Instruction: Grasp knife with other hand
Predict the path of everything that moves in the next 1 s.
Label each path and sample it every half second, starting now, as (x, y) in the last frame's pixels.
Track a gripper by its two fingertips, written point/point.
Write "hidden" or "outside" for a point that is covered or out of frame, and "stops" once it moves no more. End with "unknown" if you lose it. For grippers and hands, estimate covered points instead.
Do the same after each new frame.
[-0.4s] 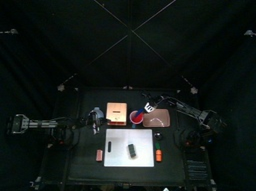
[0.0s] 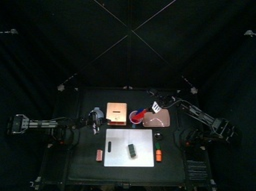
red plastic knife: (142, 114) (143, 116) (137, 128)
right gripper: (146, 111)/(145, 110) (149, 116)/(149, 114) (142, 128)/(142, 127)

